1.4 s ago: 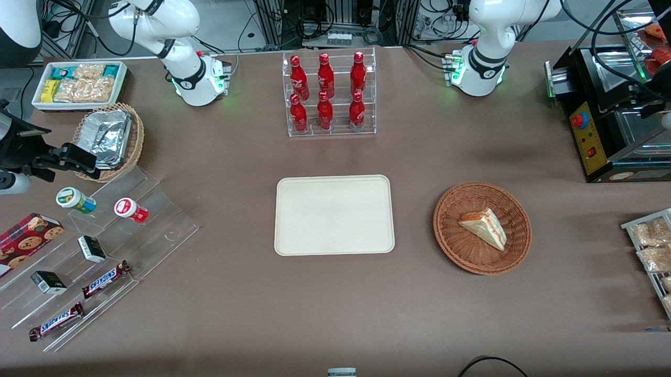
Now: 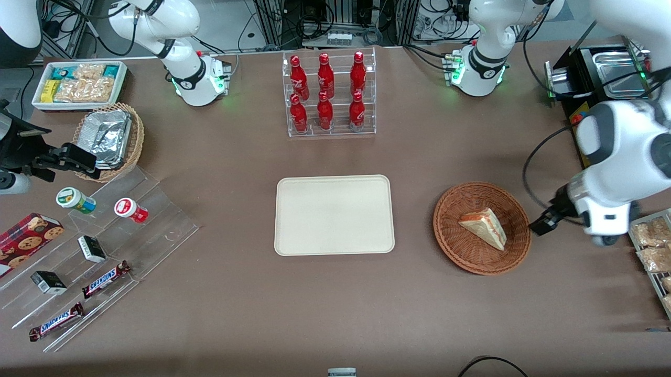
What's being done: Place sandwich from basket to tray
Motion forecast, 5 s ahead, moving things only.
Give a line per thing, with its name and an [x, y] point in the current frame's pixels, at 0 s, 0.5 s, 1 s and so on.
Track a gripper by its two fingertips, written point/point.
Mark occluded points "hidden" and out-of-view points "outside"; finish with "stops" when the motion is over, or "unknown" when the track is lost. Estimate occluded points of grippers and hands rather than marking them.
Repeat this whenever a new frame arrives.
triangular sandwich: [484, 227] [484, 227] [484, 227] [484, 227] [484, 227] [487, 230] [432, 229] [373, 230] [343, 231] stops
gripper: [532, 227]/[552, 204] [494, 237]/[507, 211] [486, 229]/[499, 205] [483, 230]/[495, 206] [483, 228]/[491, 213] [489, 224]/[492, 219] [445, 205]/[448, 202] [365, 212]/[369, 211] [339, 216]/[344, 215] [336, 212]/[340, 211] [330, 212]/[348, 210]

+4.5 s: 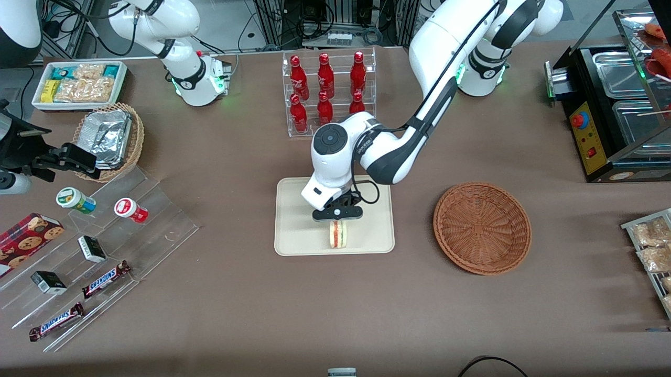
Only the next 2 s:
gripper: [336, 212]/[341, 211] [329, 212]/[349, 210] [345, 213]/[377, 205] [444, 204]/[480, 188] [529, 164]/[572, 156]

